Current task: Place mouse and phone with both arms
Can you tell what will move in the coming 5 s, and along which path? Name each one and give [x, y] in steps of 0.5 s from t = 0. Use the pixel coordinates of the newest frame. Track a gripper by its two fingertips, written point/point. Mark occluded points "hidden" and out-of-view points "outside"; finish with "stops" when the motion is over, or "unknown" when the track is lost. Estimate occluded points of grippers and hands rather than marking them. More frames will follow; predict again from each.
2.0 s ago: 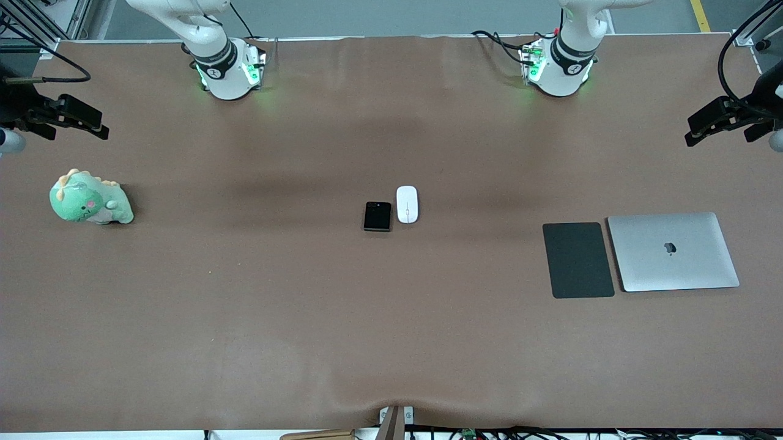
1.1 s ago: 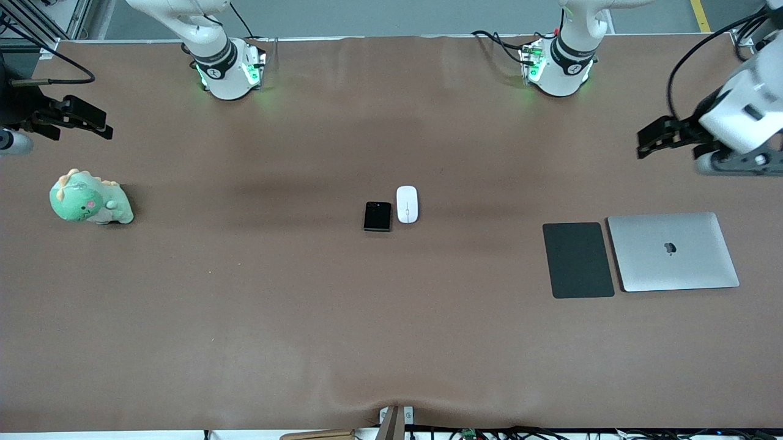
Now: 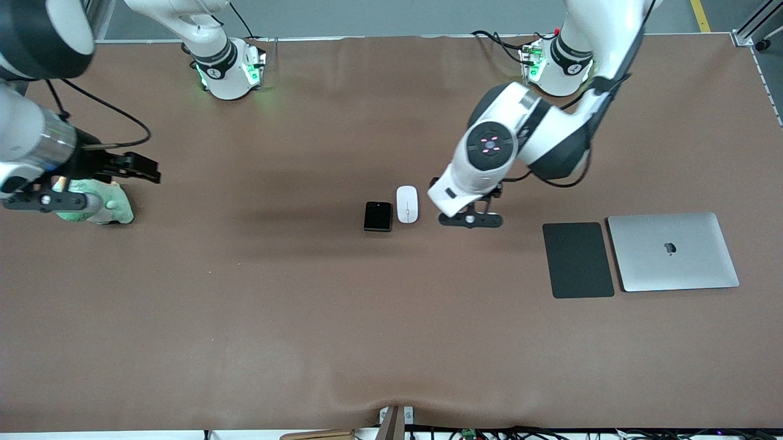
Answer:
white computer mouse: [407, 204] hidden hidden hidden hidden hidden hidden [538, 265] [576, 262] [587, 262] [586, 264]
robot's left gripper: [442, 195]/[480, 197] [402, 204]/[435, 202] [393, 206]/[424, 205] [394, 206]/[423, 204] [396, 205]/[419, 203] [403, 211]/[423, 210] [441, 241]/[462, 238] [517, 267]/[539, 264] [570, 264]/[592, 265] stops
robot's right gripper: [114, 179]/[158, 178] [207, 189]/[250, 188] [262, 217]/[301, 213] [281, 231]/[318, 227] [290, 234]/[325, 231] [310, 227]/[344, 226] [330, 227]/[362, 227] [352, 222]/[383, 225] [360, 223]/[391, 226] stops

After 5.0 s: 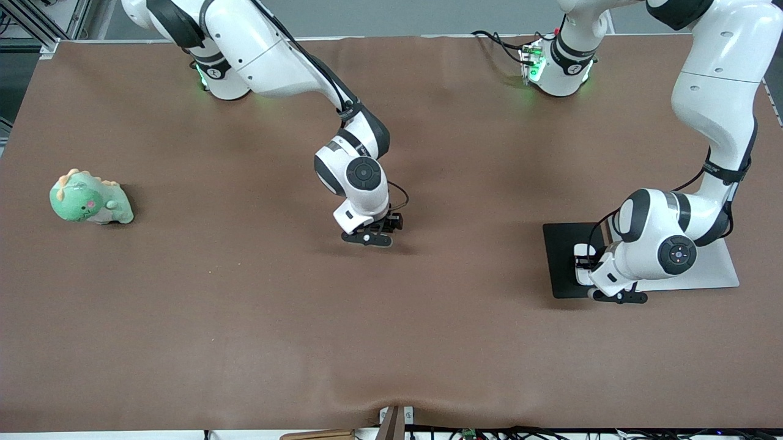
small black phone: hidden hidden hidden hidden [270, 234] [201, 231] [155, 225] stops
robot's left gripper: [574, 265]/[595, 266] [572, 265]/[593, 266] [572, 268]/[605, 270] [621, 267]/[664, 267] [679, 218]/[733, 213] [700, 156]/[762, 148] [681, 148]/[741, 143] [666, 146]/[724, 143] stops
robot's right gripper: [361, 225]/[391, 229] [363, 223]/[394, 226] [368, 223]/[393, 224] [320, 235]/[348, 240] [248, 246]/[278, 252] [184, 241]/[213, 245] [142, 235]/[169, 238] [133, 234]/[158, 236] [134, 229]/[158, 232] [133, 231]/[162, 233] [131, 242]/[163, 242]

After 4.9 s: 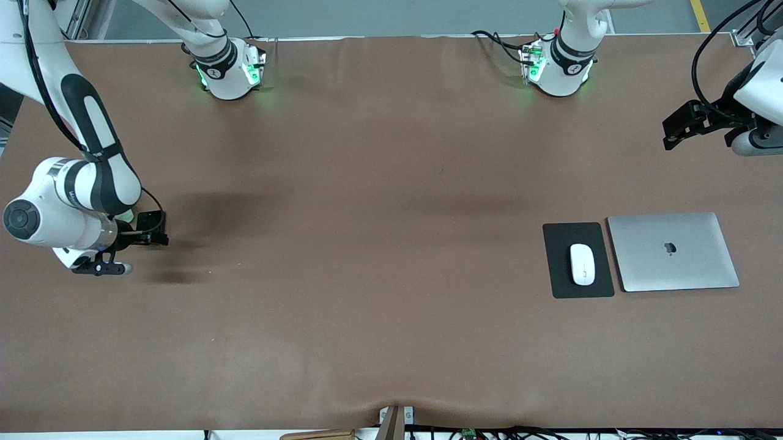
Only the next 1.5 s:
robot's right gripper: [133, 241]/[164, 242] [110, 242]/[148, 241] [108, 207]/[150, 207] [78, 164]/[125, 164]

